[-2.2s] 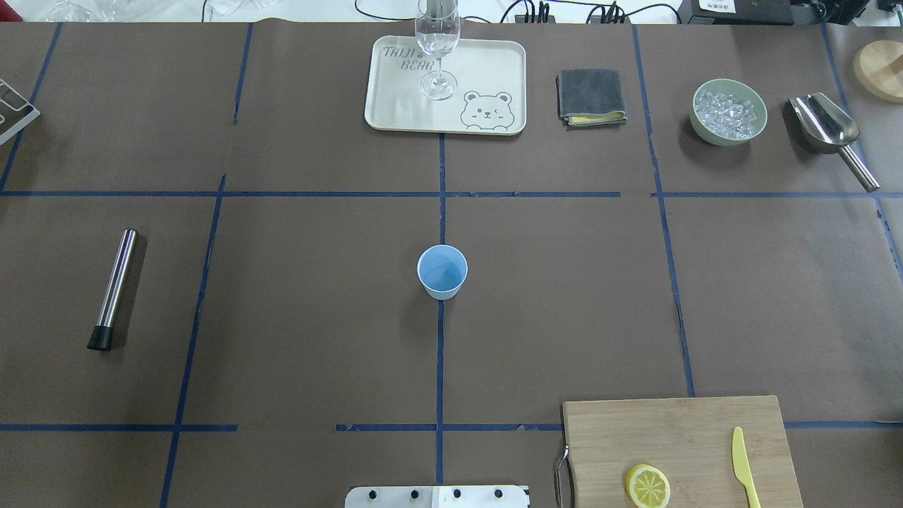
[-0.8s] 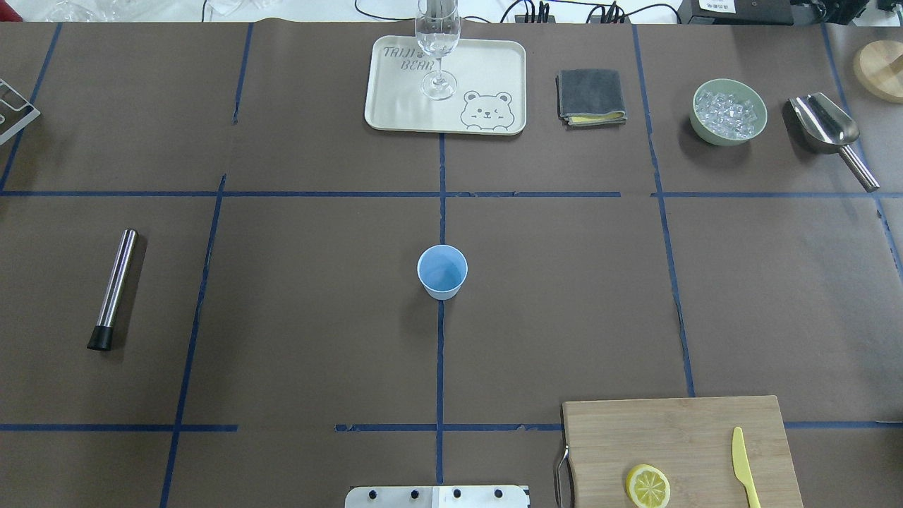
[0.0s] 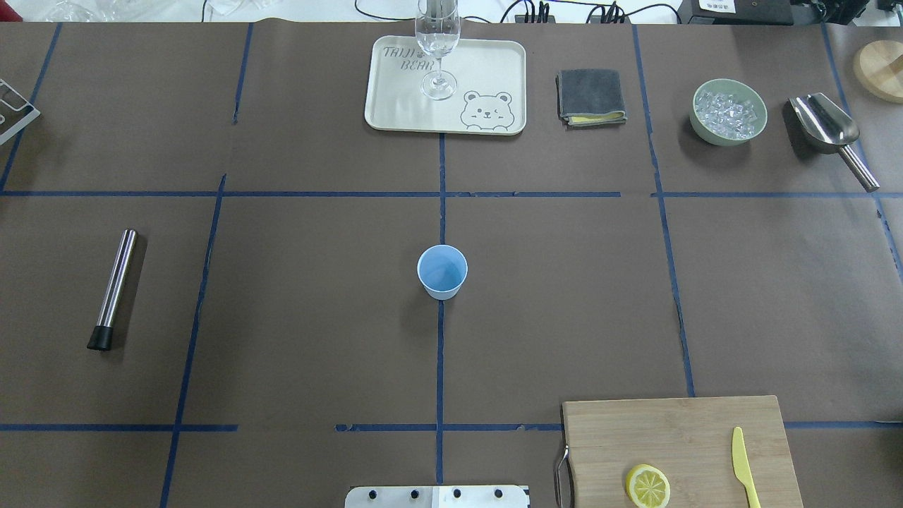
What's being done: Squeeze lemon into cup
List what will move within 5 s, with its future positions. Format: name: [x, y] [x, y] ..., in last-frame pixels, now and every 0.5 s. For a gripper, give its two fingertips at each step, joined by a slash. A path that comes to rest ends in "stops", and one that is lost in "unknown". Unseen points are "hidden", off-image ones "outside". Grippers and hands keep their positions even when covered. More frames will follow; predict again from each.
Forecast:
robot's right gripper: outside [813, 286]/[864, 284] [690, 365]/[743, 363] [642, 433]/[696, 426] [636, 469]/[692, 460] [637, 484]/[694, 476] [630, 493]/[686, 484] [620, 492]/[676, 484] [626, 489]/[665, 483] [629, 484]/[662, 480] [640, 481]/[664, 478]

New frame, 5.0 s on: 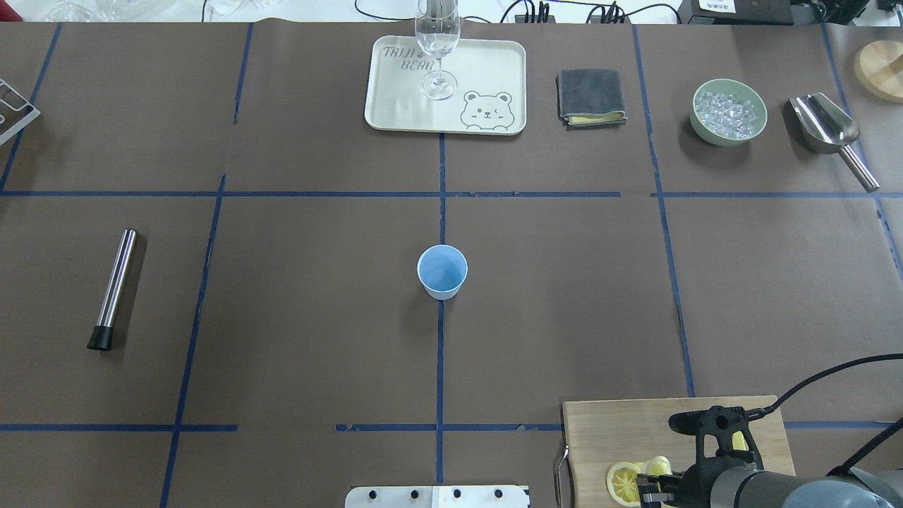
lemon slice: [657, 480] [604, 429] [550, 378] [486, 314] hidden hidden [442, 275] stops
robot's left gripper: outside outside outside outside outside outside outside outside outside outside [54, 250]/[96, 262]
robot's right gripper: [641, 480]/[664, 477] [636, 460]/[657, 458] [569, 404]/[590, 404] [470, 310]/[492, 313] [431, 254]/[450, 259] [423, 250]/[444, 255] [434, 261]/[457, 268] [423, 260]/[468, 273] [421, 247]/[470, 262] [529, 200]/[585, 220] [676, 184]/[732, 193]

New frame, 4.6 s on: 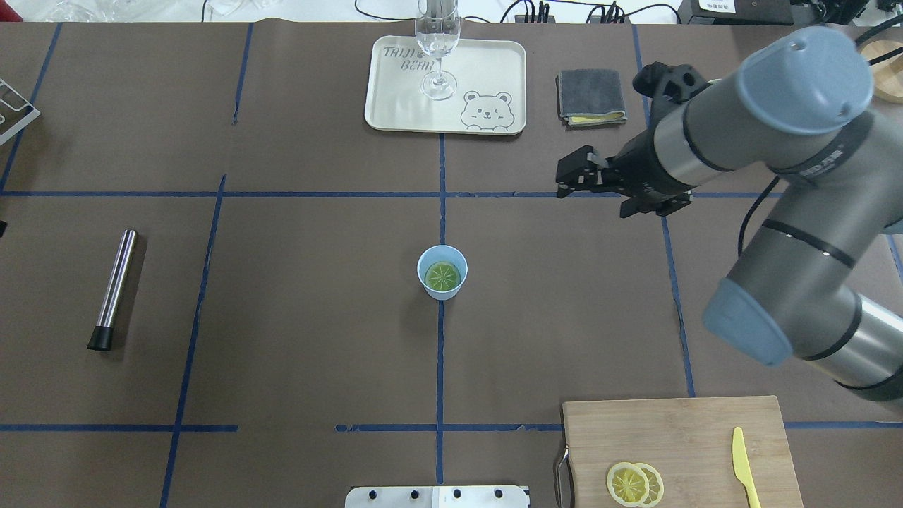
steel muddler with black tip: [114, 289] [114, 289] [114, 289] [114, 289] [114, 289] [114, 289] [120, 278] [150, 250] [201, 203] [290, 181] [353, 185]
robot's left gripper: outside/[4, 232] [66, 256]/[110, 265] [84, 277]/[131, 279] [90, 274]/[137, 275] [106, 266]/[147, 268] [119, 270]/[140, 271] [127, 258]/[143, 260] [153, 231]/[168, 234] [212, 162]/[229, 170] [302, 148]/[319, 157] [390, 150]/[409, 160]
robot's right gripper: [565, 193]/[621, 210] [699, 186]/[755, 193] [735, 193]/[790, 198] [739, 198]/[795, 203] [739, 198]/[795, 203] [739, 198]/[794, 203] [739, 198]/[794, 203] [743, 202]/[798, 207] [760, 217]/[814, 221] [782, 225]/[837, 230] [804, 225]/[859, 232]

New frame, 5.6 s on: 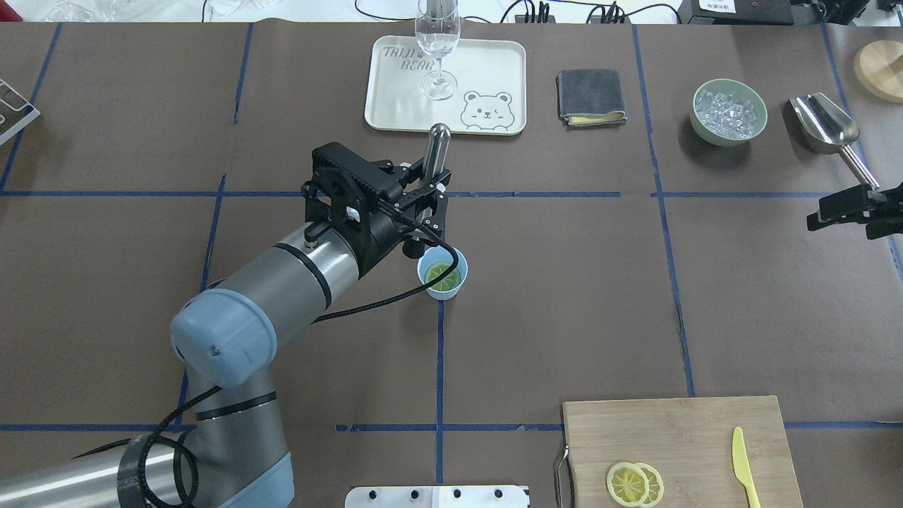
steel muddler with black tip: [427, 190] [449, 208] [458, 219] [461, 232] [460, 240] [459, 243] [461, 242] [467, 223] [407, 177] [348, 132] [270, 170]
robot's left gripper: [431, 163]/[449, 174] [452, 185]/[469, 196] [463, 191]/[480, 201] [466, 209]/[483, 219] [463, 216]/[479, 225] [460, 221]/[476, 230] [464, 221]/[480, 231] [475, 193]/[493, 204] [465, 120]/[484, 132] [373, 88]/[391, 99] [252, 145]/[269, 150]

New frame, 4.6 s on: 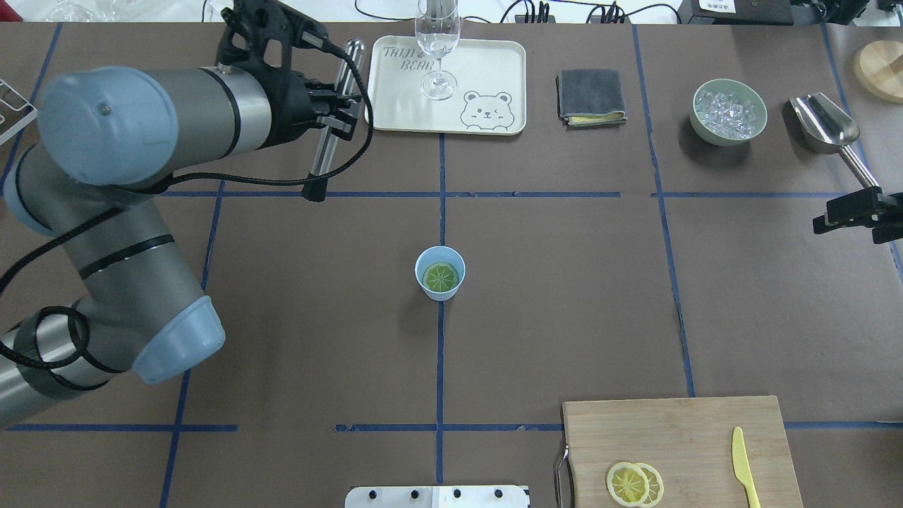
steel muddler with black tip: [334, 121] [251, 185] [168, 246] [113, 248] [104, 255] [103, 260] [102, 262] stops
robot's left gripper: [341, 92]/[359, 102] [231, 164]/[248, 169] [172, 221]/[189, 223] [119, 225]/[135, 228] [107, 236]/[124, 238] [105, 242]/[123, 243] [107, 241]/[124, 242] [108, 241]/[125, 243] [107, 245]/[124, 247] [103, 245]/[128, 248] [93, 231]/[140, 237]

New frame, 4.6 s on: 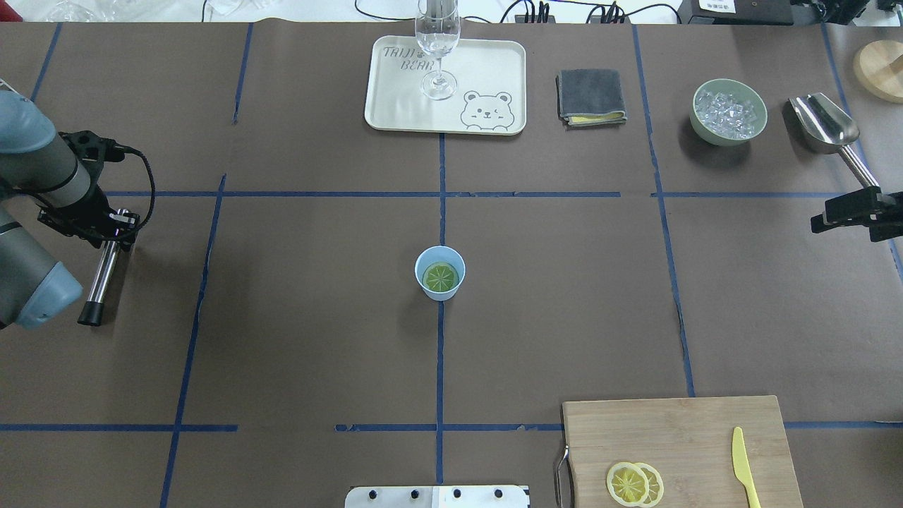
robot's left gripper: [102, 244]/[130, 247] [82, 217]/[135, 225] outside/[10, 158] outside outside outside outside outside outside outside outside
robot's right gripper: [815, 227]/[869, 235] [816, 228]/[871, 236] [863, 219]/outside [896, 191]/outside [885, 155]/outside [878, 155]/outside outside outside outside outside outside

